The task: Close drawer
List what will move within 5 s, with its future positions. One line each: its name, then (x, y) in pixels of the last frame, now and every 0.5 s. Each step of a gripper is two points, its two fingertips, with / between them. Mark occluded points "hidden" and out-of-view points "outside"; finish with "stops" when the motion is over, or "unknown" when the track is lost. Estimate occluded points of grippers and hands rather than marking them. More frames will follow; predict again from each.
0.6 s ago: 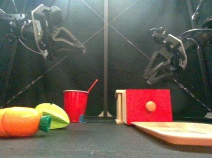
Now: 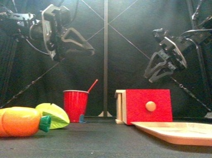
red drawer with wooden knob: (147, 107) (147, 107) (147, 107) (147, 107) (147, 107) (147, 107) (146, 106) (144, 105) (141, 106) stops
left gripper: (94, 51)/(92, 54) (107, 64)/(106, 66) (121, 76)/(120, 78) (135, 89)/(133, 90) (136, 91)/(134, 92) (136, 91)/(134, 92) (136, 91)/(134, 92) (136, 91)/(134, 92) (136, 91)/(134, 92) (136, 91)/(134, 92) (134, 89)/(132, 90)
right gripper: (145, 77)/(150, 82) (151, 77)/(155, 81) (157, 78)/(160, 80) (163, 78)/(165, 80) (165, 85)/(167, 86) (163, 92)/(165, 93) (157, 96)/(159, 97) (152, 95)/(154, 97) (145, 99)/(147, 100) (141, 100)/(142, 101) (135, 93)/(137, 93)

